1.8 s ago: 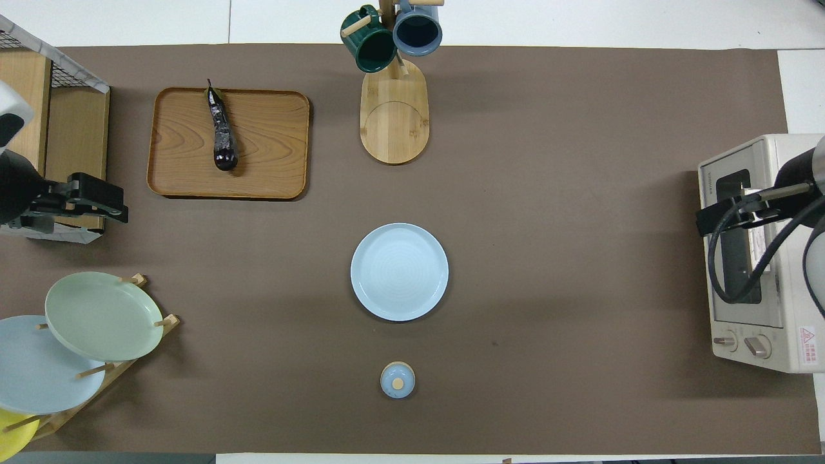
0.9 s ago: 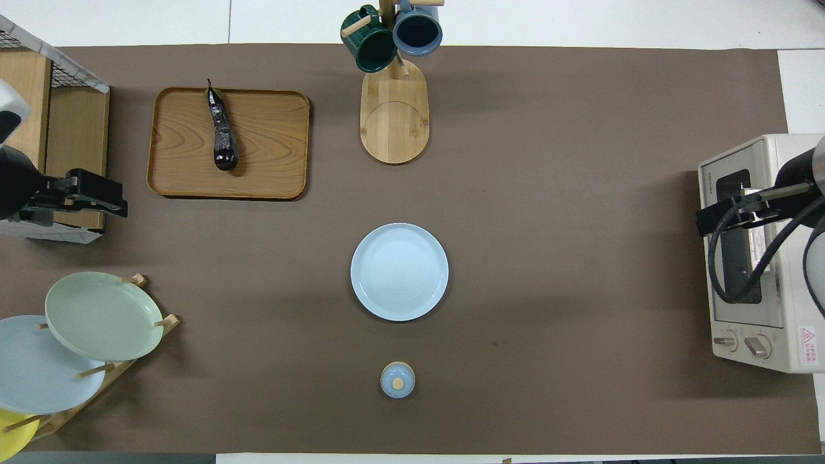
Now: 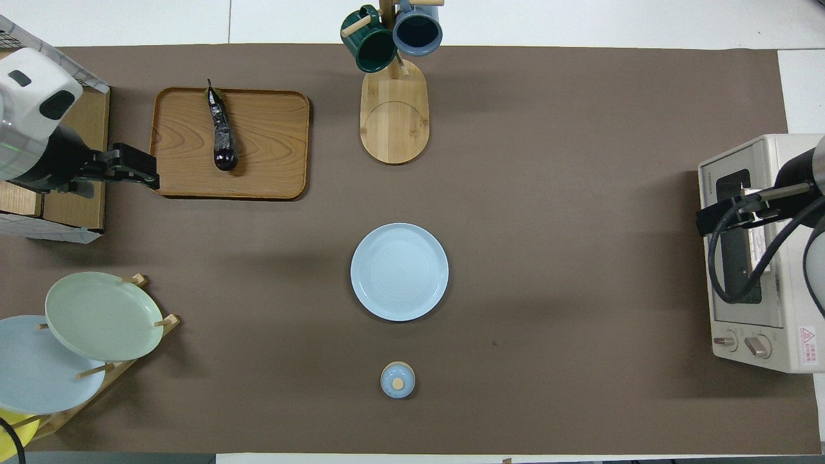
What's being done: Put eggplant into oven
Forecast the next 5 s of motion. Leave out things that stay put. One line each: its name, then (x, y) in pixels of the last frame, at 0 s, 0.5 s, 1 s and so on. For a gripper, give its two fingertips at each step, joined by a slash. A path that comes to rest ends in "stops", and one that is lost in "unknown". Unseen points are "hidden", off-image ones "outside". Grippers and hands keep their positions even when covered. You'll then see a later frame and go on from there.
dark purple eggplant: (222, 129) (222, 129) (222, 129) (222, 129) (222, 128) (217, 120) (265, 151) (326, 190) (385, 234) (396, 259) (398, 266)
toaster oven door: (740, 236) (740, 236) (740, 236) (740, 236) (740, 236) (740, 236) (740, 236) (736, 236) (719, 237) (689, 239) (672, 241)
robot's left gripper: (177, 163)/(121, 171) (230, 147)/(184, 153) (240, 143)/(196, 149) (249, 154)/(206, 160) (244, 156)/(211, 160) (231, 144)/(211, 147) (258, 166)/(235, 171) (367, 227)/(344, 229) (397, 270)/(376, 270) (411, 293)/(390, 292) (409, 275)/(362, 275)
robot's right gripper: (776, 213)/(705, 227) (776, 213)/(705, 227) (776, 213)/(705, 227) (776, 213)/(705, 227) (792, 206)/(730, 214) (757, 214)/(753, 214) (760, 224)/(760, 224) (753, 228)/(752, 228) (712, 228)/(711, 228) (649, 228)/(649, 228) (623, 228)/(622, 228)

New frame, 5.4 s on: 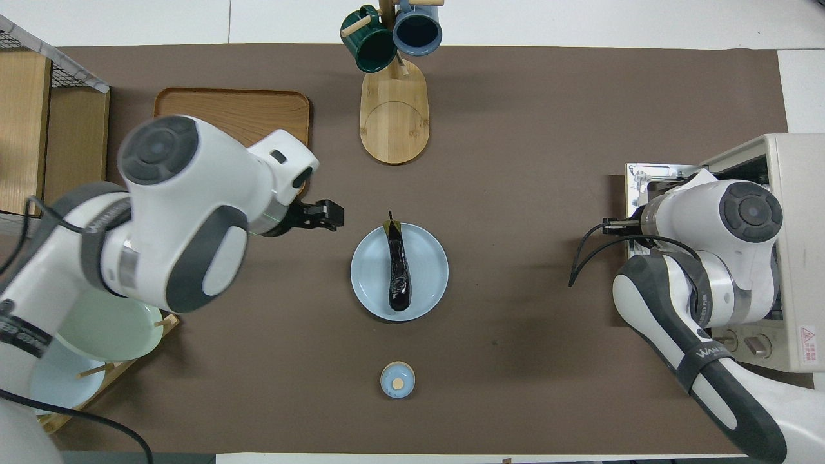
dark purple eggplant: (398, 266) (398, 266) (398, 266) (398, 266) (398, 266) (401, 266) (421, 256) (445, 240) hidden hidden (727, 233)
light blue plate: (400, 272) (400, 272) (400, 272) (400, 272) (400, 272) (402, 272) (420, 262) (446, 244) (550, 235) (719, 224) (731, 236)
robot's left gripper: (330, 221)/(279, 225) (206, 180)/(151, 186) (150, 194)/(85, 199) (150, 220)/(84, 225) (148, 217)/(81, 221) (141, 209)/(72, 214) (133, 207)/(64, 213) (134, 211)/(65, 217) (128, 210)/(59, 217) stops
robot's right gripper: (621, 229)/(620, 229) (576, 226)/(576, 226) (446, 241)/(428, 239) (346, 257)/(324, 255) (363, 262)/(341, 262) (365, 269)/(352, 270) (376, 267)/(375, 267) (472, 201)/(470, 201) (611, 206)/(610, 206) (671, 226)/(670, 226) (686, 240)/(685, 240)

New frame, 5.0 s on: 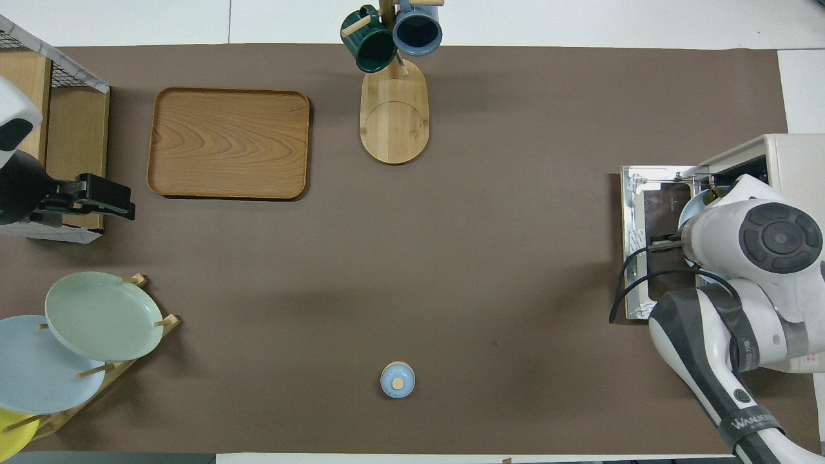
dark purple eggplant: (726, 232) (739, 239) (735, 240) (744, 240) (749, 239) (747, 238) (746, 237) hidden hidden hidden hidden
light blue plate: (730, 236) (743, 240) (734, 241) (738, 243) (740, 244) (740, 244) (740, 243) hidden hidden hidden (779, 241)
toaster oven door: (666, 242) (666, 242) (666, 242) (666, 242) (666, 242) (666, 242) (668, 242) (693, 239) (728, 237) (740, 236) (740, 236)
robot's right gripper: (684, 239)/(683, 239) (697, 242)/(695, 242) (681, 239)/(670, 240) (618, 223)/(617, 223) (597, 231)/(597, 231) (616, 239)/(615, 239) (620, 241)/(619, 241) (669, 228)/(668, 228) (745, 226)/(745, 226) (765, 223)/(743, 227) (772, 206)/(704, 220)

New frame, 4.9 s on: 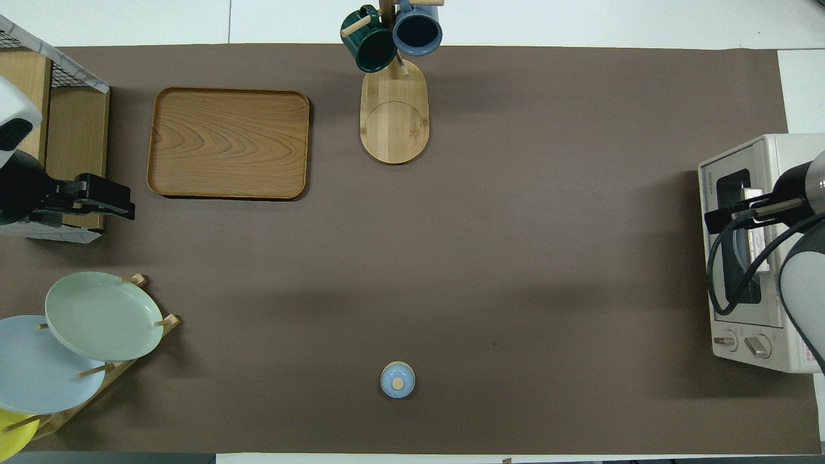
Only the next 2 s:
robot's right gripper: (767, 209)/(703, 222) (763, 209)/(694, 222) (765, 204)/(695, 217) (770, 203)/(700, 215) (782, 202)/(712, 212)

